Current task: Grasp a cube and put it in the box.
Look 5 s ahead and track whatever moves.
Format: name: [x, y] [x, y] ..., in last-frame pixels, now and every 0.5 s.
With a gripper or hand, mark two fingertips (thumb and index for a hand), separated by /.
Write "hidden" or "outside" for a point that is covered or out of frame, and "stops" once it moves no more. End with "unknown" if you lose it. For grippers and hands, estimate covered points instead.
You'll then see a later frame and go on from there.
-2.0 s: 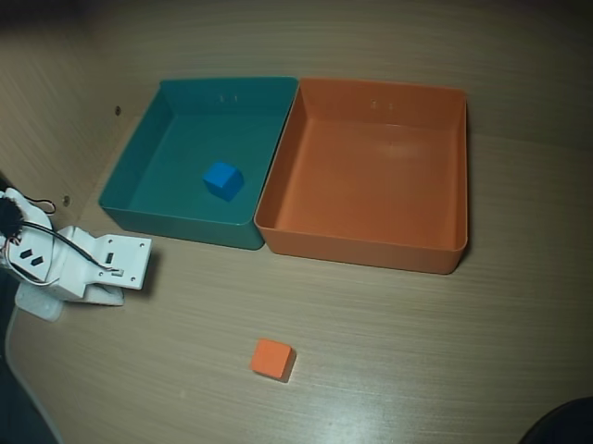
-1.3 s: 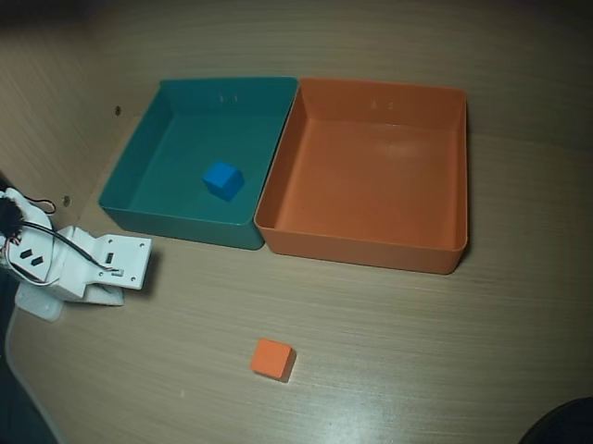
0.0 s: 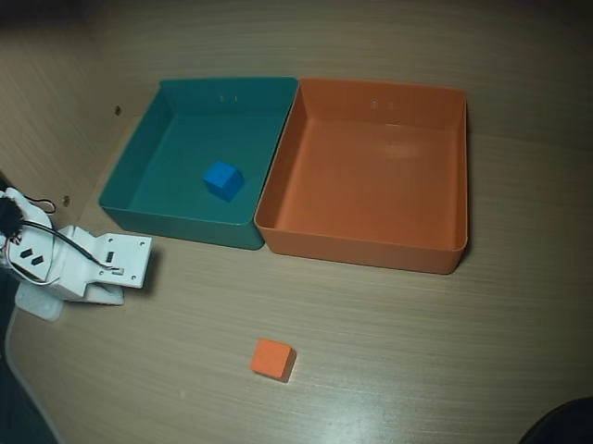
gripper: [125, 306]/[125, 306] [125, 306]/[125, 306] [125, 306]/[125, 306] [121, 295]/[121, 295] [107, 277]/[107, 277] [134, 274]/[135, 273] [163, 298]/[192, 233] [217, 342]/[247, 272] [250, 377]/[278, 310] [266, 390]/[291, 329] [276, 397]/[299, 339]

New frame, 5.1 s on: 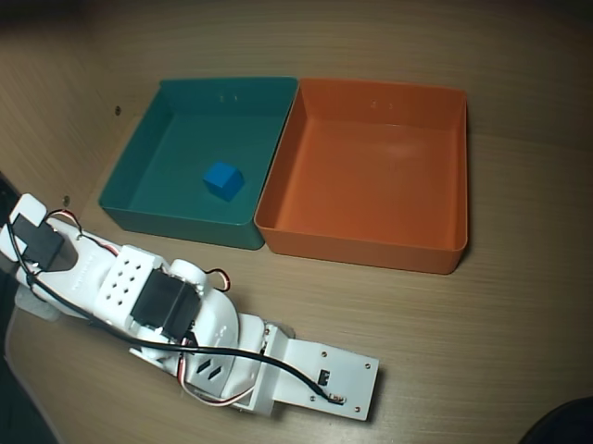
orange cube: hidden hidden hidden [289, 197] [291, 140] [307, 148] [328, 176] [345, 199] stops
gripper: [276, 397]/[297, 345] [278, 398]/[289, 369] [284, 396]/[297, 363] [306, 247]/[311, 211] [309, 147]/[304, 122] [345, 162]/[336, 139] [349, 181]/[340, 156] [344, 176]/[324, 121] [348, 174]/[331, 130] [349, 167]/[349, 166] [270, 191]/[270, 191]

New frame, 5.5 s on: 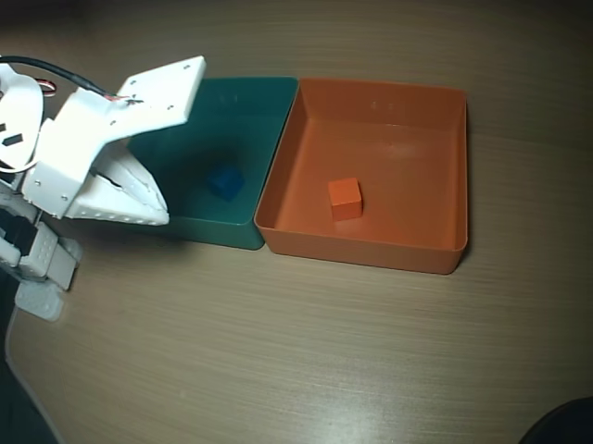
orange cube: [345, 199] [346, 196] [347, 193] [285, 330] [264, 359] [262, 360] [262, 360] [262, 360] hidden hidden hidden
human hand: outside outside [341, 210]/[351, 165] [273, 348]/[295, 304] [251, 372]/[278, 341] outside outside outside outside outside outside
gripper: [172, 218]/[172, 218] [163, 224]/[163, 223] [163, 225]/[163, 224] [163, 225]/[163, 224] [163, 225]/[163, 224] [163, 225]/[163, 224] [163, 226]/[164, 226] [187, 281]/[187, 281] [238, 355]/[239, 354] [245, 386]/[245, 385] [241, 388]/[277, 309]

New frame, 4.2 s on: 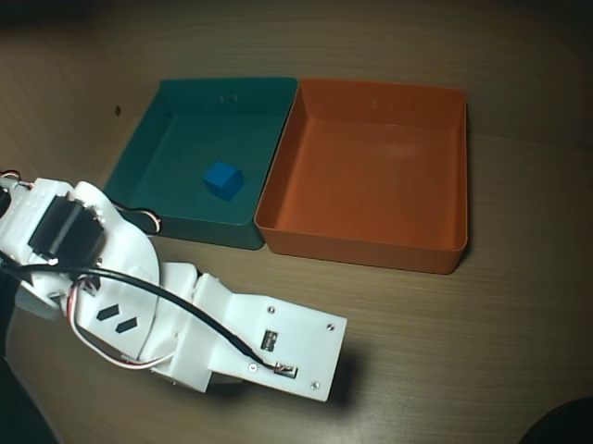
orange cube: hidden hidden hidden hidden [262, 360] [262, 360] [262, 360] hidden hidden hidden [276, 220]
gripper: [243, 376]/[243, 376] [246, 388]/[257, 363] [236, 393]/[278, 307] [238, 396]/[277, 317] [238, 395]/[278, 318] [237, 395]/[284, 321] [254, 400]/[299, 325] [251, 399]/[287, 340] [250, 392]/[265, 367] [253, 345]/[270, 310] [281, 201]/[285, 169]

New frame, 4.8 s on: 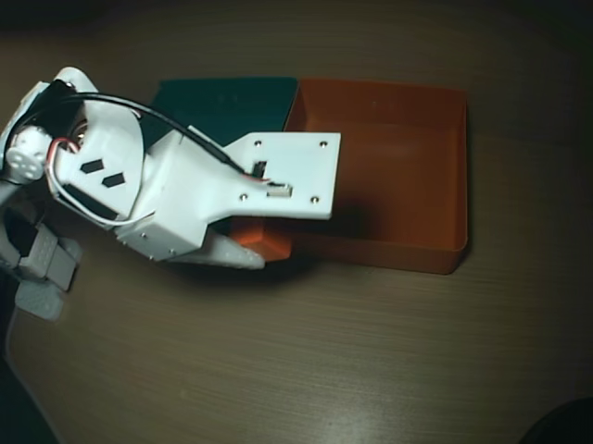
orange cube: [261, 237] [297, 196] [333, 154] [342, 173] [350, 191] [354, 198] stops
gripper: [269, 262]/[279, 227] [316, 157]/[314, 129] [343, 177]/[338, 152] [341, 182]/[333, 141] [338, 181]/[326, 120] [341, 183]/[341, 177] [341, 182]/[341, 182] [243, 220]/[243, 220] [136, 295]/[136, 295] [147, 315]/[147, 315] [148, 312]/[148, 312]

